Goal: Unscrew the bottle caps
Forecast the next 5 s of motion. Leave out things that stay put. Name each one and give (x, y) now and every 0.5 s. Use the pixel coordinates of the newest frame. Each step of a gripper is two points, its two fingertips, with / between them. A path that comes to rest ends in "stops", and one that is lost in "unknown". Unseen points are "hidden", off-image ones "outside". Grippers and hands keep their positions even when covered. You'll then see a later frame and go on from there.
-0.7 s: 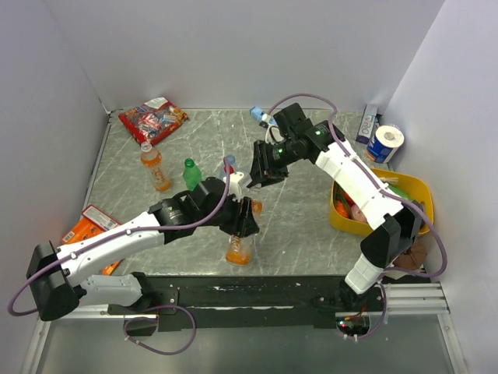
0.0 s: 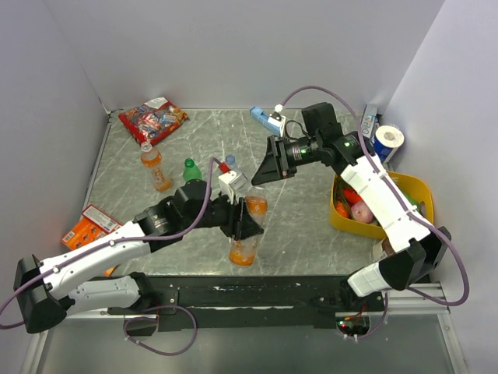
orange drink bottle: (249, 228) (226, 211) (202, 195) (185, 192) (180, 195) (181, 196) (190, 196) (214, 206) (241, 221) (246, 223) (249, 220)
white bottle cap: (258, 186) hidden hidden hidden hidden hidden hidden (264, 206) (264, 206) (264, 206) hidden
robot's left gripper: (255, 223)/(263, 230) (245, 231)/(254, 238) (204, 188)/(217, 190) (185, 186)/(200, 187) (180, 189)/(194, 189) (180, 192)/(194, 192) (187, 191)/(201, 191) (221, 203)/(234, 210) (242, 209)/(253, 220) (248, 216)/(258, 227) (250, 218)/(261, 229)
robot's right gripper: (253, 181)/(257, 181) (259, 169)/(263, 168) (260, 197)/(268, 195) (250, 204)/(258, 201) (256, 206)/(264, 204) (261, 206)/(268, 204) (257, 207)/(271, 202) (285, 167)/(303, 167) (263, 178)/(275, 177) (257, 188)/(267, 187) (257, 193)/(265, 192)

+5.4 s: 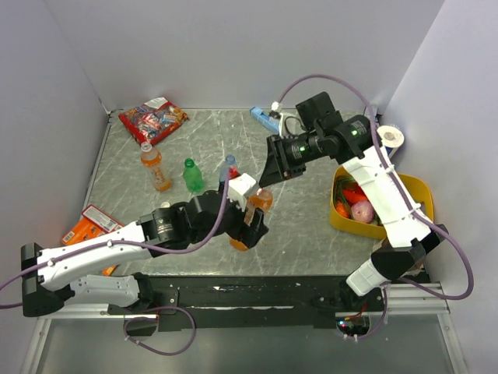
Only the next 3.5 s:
orange drink bottle: (252, 218) (280, 165) (268, 160) (271, 158) (268, 160) stops
robot's left gripper: (245, 209)/(267, 228) (205, 191)/(231, 196) (198, 193)/(224, 191) (193, 196)/(219, 191) (194, 196)/(219, 191) (195, 197)/(221, 192) (195, 197)/(220, 193) (177, 184)/(203, 177)
robot's right gripper: (262, 184)/(267, 183) (288, 143)/(297, 142) (269, 141)/(276, 140) (268, 142)/(275, 140) (260, 145)/(268, 143) (256, 152)/(274, 148) (256, 151)/(278, 146) (289, 132)/(316, 132)

